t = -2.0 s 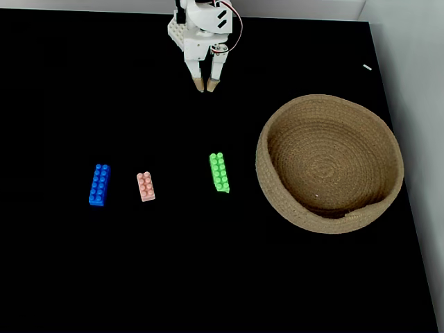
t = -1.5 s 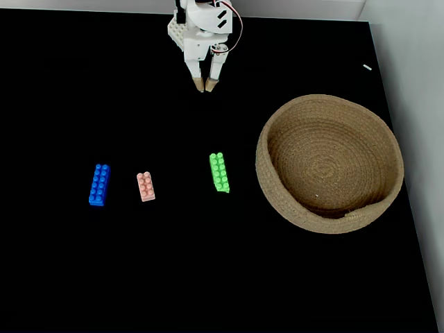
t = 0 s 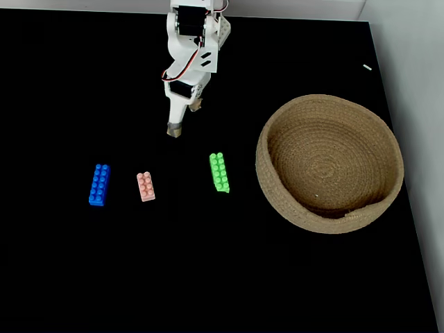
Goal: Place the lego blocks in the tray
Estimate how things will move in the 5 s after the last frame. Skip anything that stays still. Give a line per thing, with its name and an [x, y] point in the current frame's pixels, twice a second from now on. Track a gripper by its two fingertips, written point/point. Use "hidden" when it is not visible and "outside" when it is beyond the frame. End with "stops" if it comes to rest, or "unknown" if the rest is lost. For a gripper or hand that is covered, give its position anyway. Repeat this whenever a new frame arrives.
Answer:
green lego block: [219, 173] [219, 173] [219, 173] [227, 170] [239, 166] [268, 157] [296, 147] [318, 144] [318, 167] [317, 191] [317, 191]
white robot gripper: [173, 136]/[194, 110] [171, 141]/[217, 128] [197, 166]/[241, 152] [214, 177]/[243, 167] [234, 184]/[251, 174] [268, 168]/[283, 155] [302, 153]/[316, 136] [312, 139]/[328, 120] [229, 136]/[259, 118] [146, 133]/[191, 116] [108, 152]/[156, 143]

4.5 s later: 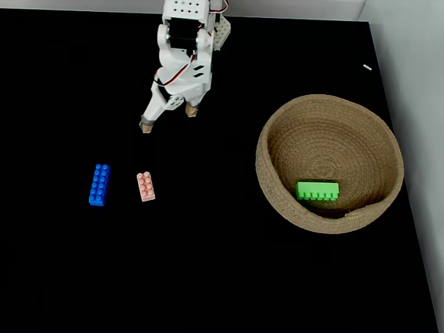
blue lego block: [99, 185] [99, 185] [98, 185] [100, 186] [134, 148] [198, 103] [283, 91] [321, 121] [321, 155] [321, 176] [321, 176]
white robot gripper: [146, 133]/[191, 116] [108, 152]/[156, 143] [70, 171]/[121, 171] [83, 184]/[112, 181] [121, 149]/[142, 142] [186, 107]/[203, 95] [273, 95]/[283, 82] [279, 117]/[296, 103] [199, 127]/[239, 112] [149, 141]/[198, 127] [144, 164]/[184, 150]

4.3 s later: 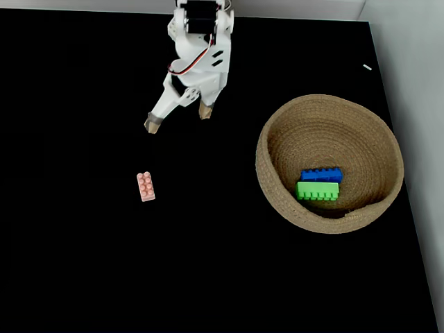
pink lego block: [146, 187] [146, 187] [147, 187] [152, 179] [178, 144] [205, 108] [302, 96] [312, 168] stops
white robot gripper: [151, 133]/[204, 118] [146, 155]/[189, 140] [141, 177]/[175, 163] [143, 188]/[167, 174] [169, 151]/[190, 138] [195, 115]/[212, 103] [300, 103]/[307, 90] [315, 121]/[320, 101] [232, 97]/[235, 94] [202, 102]/[202, 100] [201, 105]/[200, 104]

